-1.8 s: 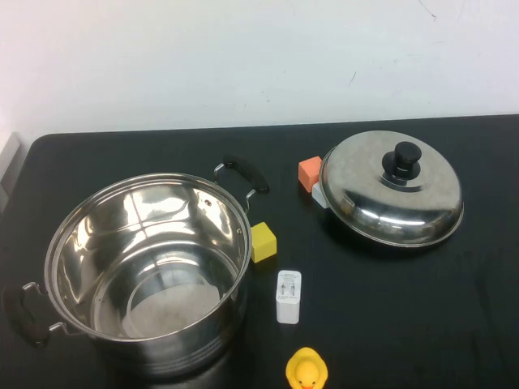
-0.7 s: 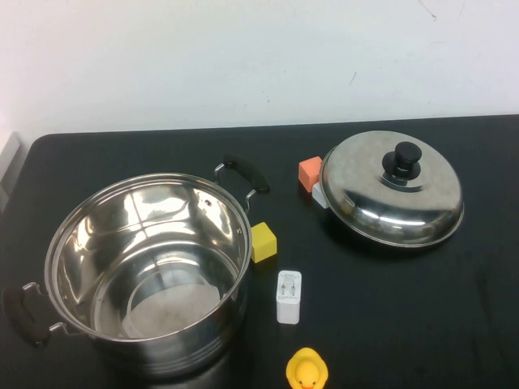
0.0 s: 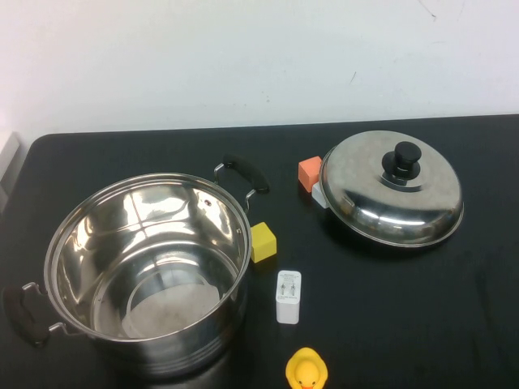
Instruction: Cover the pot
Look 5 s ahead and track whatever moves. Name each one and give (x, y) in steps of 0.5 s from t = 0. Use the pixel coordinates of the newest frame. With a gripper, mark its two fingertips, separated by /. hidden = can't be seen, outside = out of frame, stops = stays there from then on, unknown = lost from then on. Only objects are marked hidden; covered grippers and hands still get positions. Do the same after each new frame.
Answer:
steel pot lid with black knob: (392, 189) (392, 189) (392, 189) (392, 189) (392, 189) (392, 189) (393, 189) (335, 117) (196, 197) (156, 238) (150, 244)
robot's right gripper: outside outside outside (513, 100)/outside (400, 121)/(437, 114) (387, 151)/(417, 147) (390, 151)/(410, 148) (357, 36)/(379, 24) (138, 157)/(163, 134) (109, 194)/(135, 173) (112, 197)/(138, 179)

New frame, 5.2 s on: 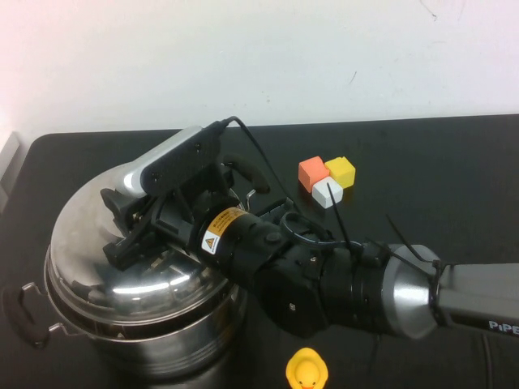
steel pot lid with black knob: (148, 242) (146, 250) (143, 254) (144, 253) (146, 253) (148, 259) stops
robot's right gripper: (112, 197)/(138, 178) (112, 207)/(138, 190) (110, 211)/(136, 193) (113, 212)/(139, 193) (115, 215)/(141, 197) (117, 220)/(143, 202) (105, 189)/(146, 159) (265, 118)/(266, 116) (486, 263)/(486, 263) outside outside

